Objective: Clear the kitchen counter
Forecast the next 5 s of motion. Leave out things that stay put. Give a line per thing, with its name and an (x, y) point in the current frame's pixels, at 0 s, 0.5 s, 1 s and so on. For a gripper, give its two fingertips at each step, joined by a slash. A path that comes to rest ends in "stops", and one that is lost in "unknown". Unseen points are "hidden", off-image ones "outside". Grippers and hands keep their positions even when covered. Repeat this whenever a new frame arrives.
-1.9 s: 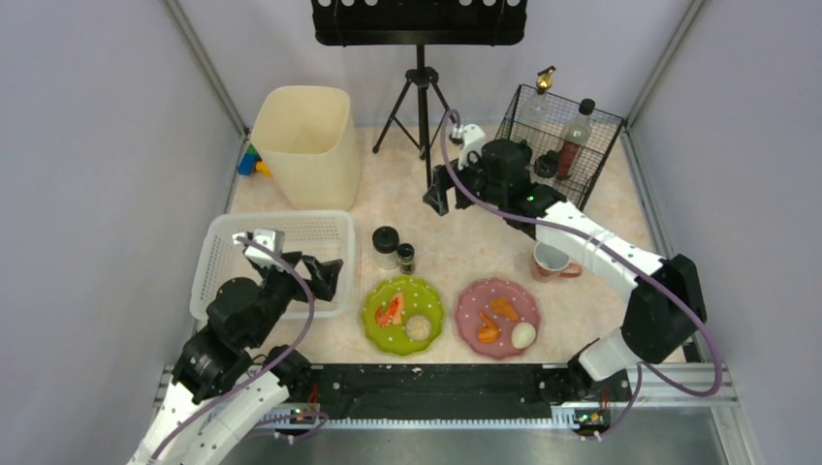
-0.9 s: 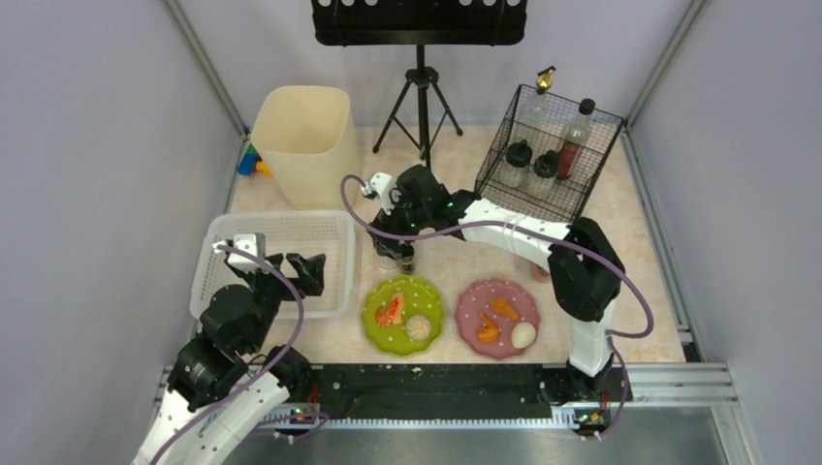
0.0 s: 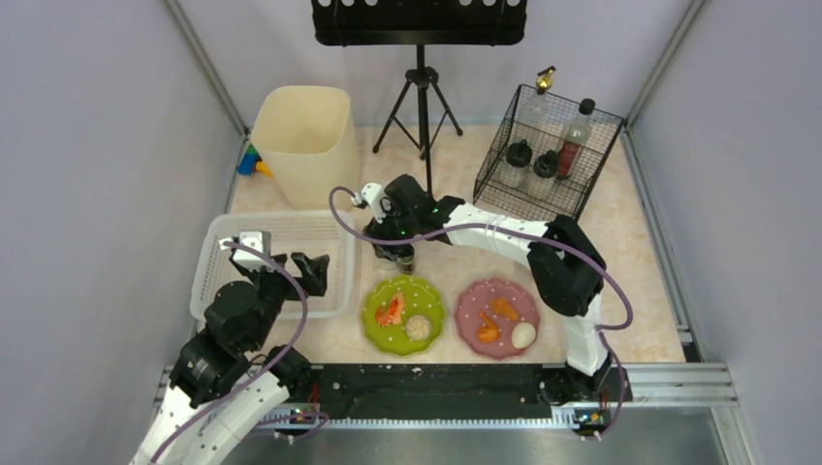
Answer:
black-lidded glass jar: (385, 243) (397, 211) (451, 171) (499, 156) (506, 161) (505, 164) (506, 168) (504, 175) stops
robot's right gripper: (378, 254)/(388, 235) (384, 233)/(399, 214) (442, 153)/(467, 142) (492, 149)/(518, 147) (498, 141)/(523, 144) (497, 144)/(521, 148) (502, 162)/(526, 166) (496, 168)/(519, 171) (493, 174)/(516, 177) (487, 173)/(518, 177) (471, 158)/(506, 156)

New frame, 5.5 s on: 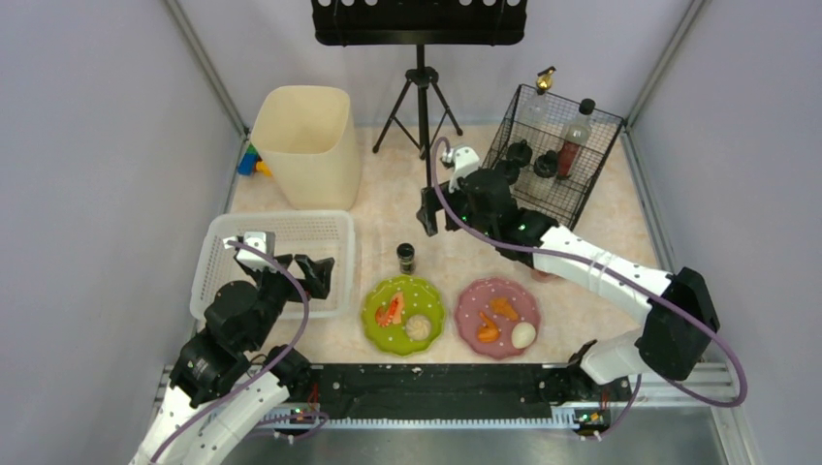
robot's right gripper: (418, 214)/(450, 199) (388, 270)/(414, 248) (390, 269)/(417, 249) (389, 259)/(408, 245) (398, 252)/(410, 244) (432, 204)/(447, 198) (512, 163)/(529, 164) (539, 169)/(555, 173) (536, 185)/(550, 189) (532, 184)/(549, 189) (525, 182)/(552, 190)

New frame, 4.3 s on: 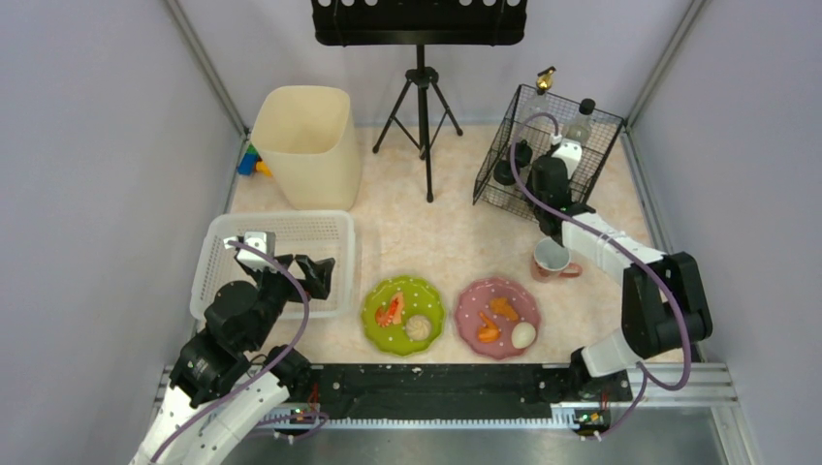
green dotted plate: (403, 315) (403, 315) (403, 315) (403, 315) (403, 315) (403, 315) (403, 315) (402, 316) (405, 305) (423, 271) (438, 255)
red-orange toy shrimp: (390, 311) (390, 311) (390, 311) (390, 311) (390, 311) (390, 311) (390, 311) (389, 313) (391, 302) (411, 265) (427, 248)
beige toy dumpling: (419, 328) (419, 328) (419, 328) (419, 328) (419, 328) (419, 328) (419, 328) (418, 328) (420, 317) (434, 285) (446, 268)
robot's left gripper: (292, 256)/(331, 258) (292, 256)/(331, 258) (292, 256)/(331, 258) (297, 255)/(336, 257) (299, 255)/(339, 257) (307, 256)/(345, 260) (347, 271)/(377, 277) (363, 288)/(389, 291) (369, 296)/(394, 298) (374, 290)/(401, 290) (381, 287)/(408, 282)
robot's right gripper: (533, 186)/(547, 190) (526, 185)/(551, 192) (526, 168)/(555, 175) (465, 201)/(495, 194) (431, 258)/(458, 243) (429, 287)/(452, 276) (428, 298)/(444, 289) (427, 298)/(433, 295) (430, 289)/(431, 288) (457, 256)/(458, 256) (474, 246)/(474, 246)

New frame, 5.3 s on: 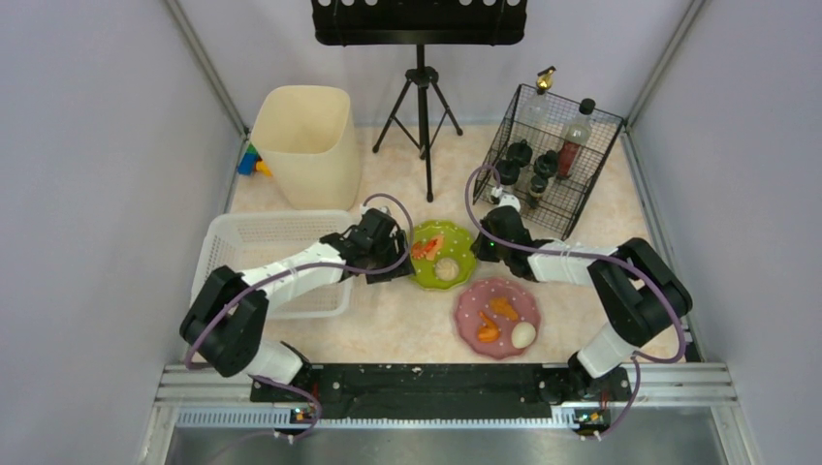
robot's left gripper: (390, 278)/(414, 272) (389, 272)/(405, 267) (393, 269)/(410, 263) (402, 264)/(417, 256) stops

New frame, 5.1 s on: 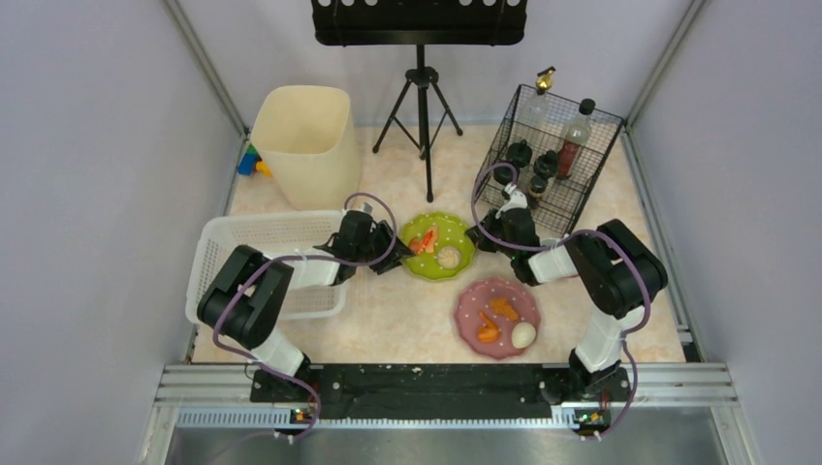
robot's left gripper: (400, 262)/(412, 254) (399, 262)/(410, 254) (400, 262)/(410, 256) (402, 261)/(411, 253) (403, 260)/(408, 256) (404, 261)/(409, 257) (404, 259)/(408, 255) (401, 261)/(410, 255) (404, 259)/(410, 254) (413, 251)/(419, 245) (417, 253)/(423, 247)

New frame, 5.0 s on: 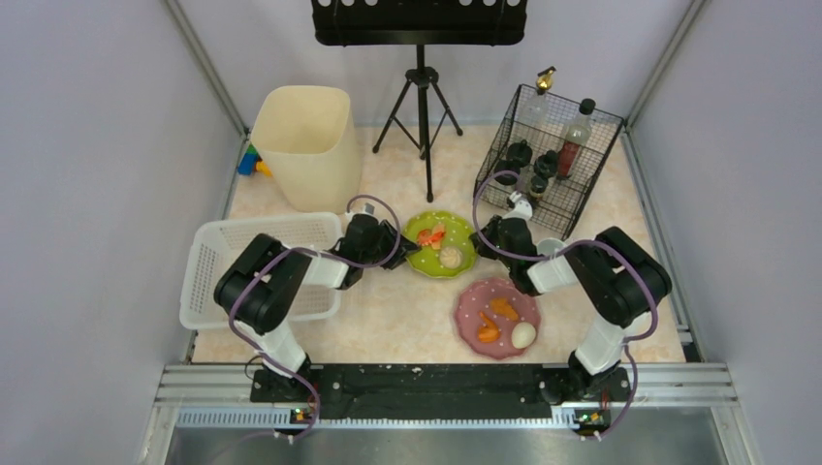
green dotted plate: (441, 244) (444, 247) (443, 243) (442, 233) (443, 226) (443, 222) (442, 222) (421, 203) (389, 173) (342, 139) (294, 109)
red-orange toy shrimp: (432, 236) (440, 237) (457, 236) (466, 229) (470, 217) (473, 211) (472, 211) (448, 190) (412, 157) (362, 121) (310, 89)
beige toy dumpling: (451, 257) (451, 262) (447, 261) (447, 254) (450, 245) (451, 243) (450, 243) (431, 222) (402, 188) (360, 151) (315, 117)
robot's left gripper: (417, 253)/(423, 247) (424, 250)/(429, 245) (428, 231)/(433, 226) (426, 221)/(430, 217) (424, 214)/(426, 209) (423, 211)/(424, 206) (420, 213)/(420, 207) (401, 209)/(402, 203) (364, 171)/(363, 164) (316, 126)/(314, 119) (268, 113)/(266, 104)
robot's right gripper: (468, 237)/(469, 237) (476, 247)/(476, 247) (472, 259)/(472, 259) (476, 245)/(476, 245) (481, 232)/(482, 232) (473, 225)/(487, 225) (469, 224)/(488, 224) (481, 225)/(499, 223) (482, 239)/(500, 237) (476, 243)/(494, 241) (468, 244)/(487, 241)

